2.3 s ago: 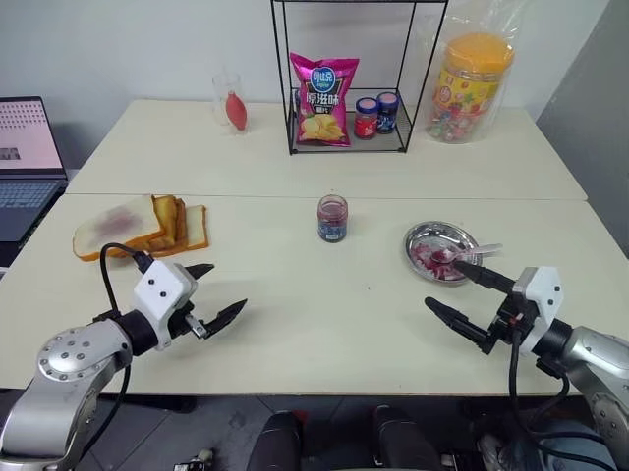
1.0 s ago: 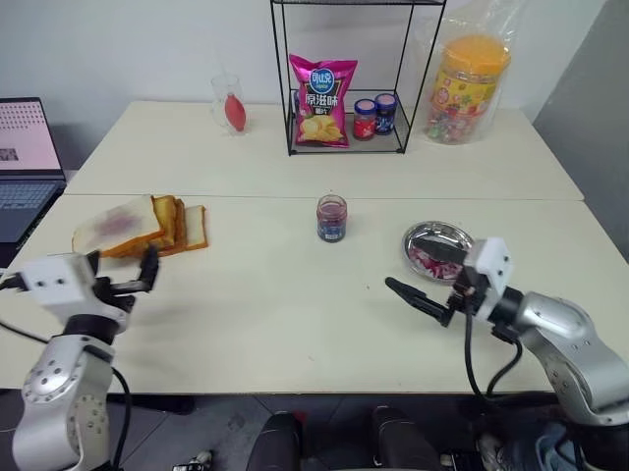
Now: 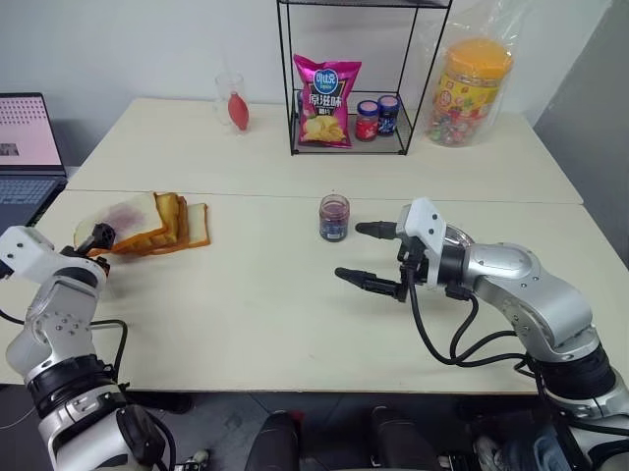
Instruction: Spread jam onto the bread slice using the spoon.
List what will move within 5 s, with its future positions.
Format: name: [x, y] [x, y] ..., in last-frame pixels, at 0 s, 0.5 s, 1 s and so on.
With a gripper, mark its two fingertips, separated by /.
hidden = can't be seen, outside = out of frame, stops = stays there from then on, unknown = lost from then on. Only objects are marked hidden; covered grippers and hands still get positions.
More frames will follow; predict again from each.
white bread slice with purple stain: [118, 228] [123, 221] [123, 209] [194, 204] [291, 306] [325, 305] [324, 298] [319, 296] stops
left gripper: [106, 228]/[107, 255] [91, 231]/[94, 242] [80, 210]/[83, 216] [157, 184]/[158, 191] [276, 264]/[276, 267] [319, 266]/[319, 269] [323, 256]/[325, 262] [304, 238]/[311, 257] [315, 221]/[326, 272] [340, 236]/[347, 293] [348, 245]/[353, 302]
right gripper: [335, 271]/[356, 227] [337, 268]/[359, 225] [339, 267]/[360, 225] [358, 265]/[379, 223] [392, 325]/[401, 272] [391, 339]/[403, 286] [390, 339]/[404, 286] [389, 320]/[407, 271] [472, 245]/[510, 238] [484, 228]/[502, 233] [474, 228]/[480, 230]

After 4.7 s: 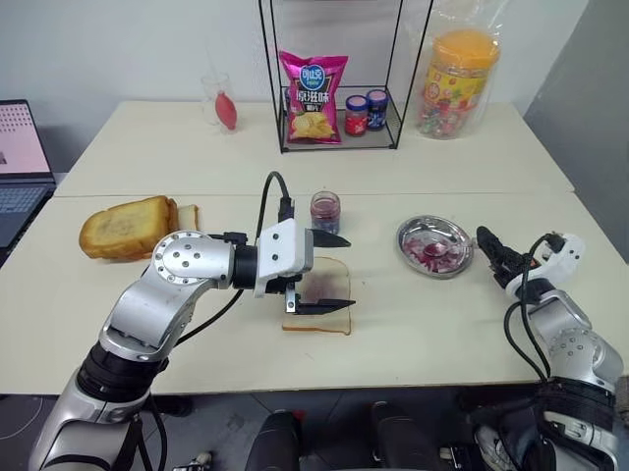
small metal spoon: [455, 246] [455, 246] [455, 243] [442, 217] [384, 158] [344, 170] [328, 183] [326, 199] [327, 199] [329, 191] [331, 186]
left gripper: [351, 244]/[356, 302] [347, 245]/[352, 301] [340, 242]/[347, 298] [307, 232]/[323, 282] [246, 228]/[277, 262] [240, 227]/[274, 259] [239, 226]/[273, 257] [240, 226]/[275, 256] [244, 224]/[277, 255] [246, 221]/[279, 252] [247, 218]/[279, 249]
right gripper: [480, 229]/[486, 234] [471, 227]/[476, 227] [476, 230]/[479, 225] [469, 195]/[472, 191] [402, 120]/[403, 114] [346, 139]/[347, 134] [321, 157]/[323, 153] [316, 177]/[318, 173] [323, 176]/[324, 172] [332, 164]/[333, 160] [338, 159]/[339, 155]

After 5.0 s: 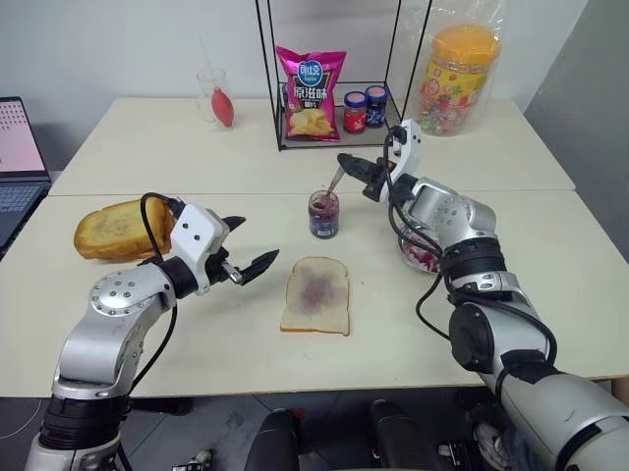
small metal spoon: [331, 186] [334, 184] [337, 183] [339, 180] [341, 177] [316, 194] [309, 262] [313, 271] stops
left gripper: [247, 218]/[279, 249] [248, 217]/[281, 248] [250, 214]/[282, 245] [251, 212]/[283, 244] [251, 210]/[284, 242] [233, 237]/[265, 271] [245, 276]/[271, 315] [252, 277]/[276, 319] [251, 286]/[273, 330] stops
right gripper: [338, 159]/[339, 155] [345, 158]/[346, 153] [351, 155]/[352, 151] [355, 153]/[357, 149] [359, 151]/[361, 146] [330, 152]/[332, 148] [313, 225]/[313, 220] [308, 240]/[310, 236] [308, 238]/[310, 234] [319, 232]/[321, 228] [327, 233]/[329, 229]

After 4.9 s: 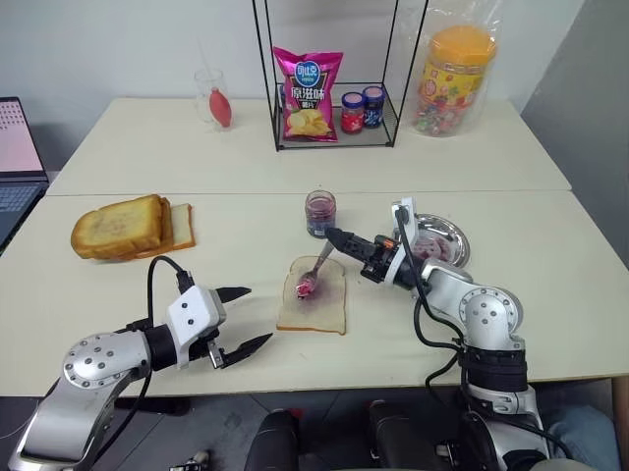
small metal spoon: [316, 269] [323, 264] [331, 259] [308, 270] [328, 273] [345, 258] [389, 231] [463, 228] [456, 239] [454, 244] [451, 245]
left gripper: [252, 289]/[273, 333] [253, 285]/[275, 329] [256, 283]/[277, 327] [255, 286]/[276, 331] [253, 289]/[273, 332] [256, 281]/[276, 325] [301, 259]/[318, 310] [362, 247]/[375, 299] [380, 232]/[394, 285] [378, 233]/[393, 284] [313, 226]/[334, 271]
right gripper: [325, 234]/[327, 230] [335, 231]/[336, 227] [343, 228]/[345, 225] [319, 237]/[320, 234] [342, 242]/[343, 238] [360, 225]/[362, 221] [411, 203]/[414, 198] [491, 208]/[495, 202] [480, 220]/[483, 214] [478, 225]/[481, 220] [478, 216]/[495, 210]

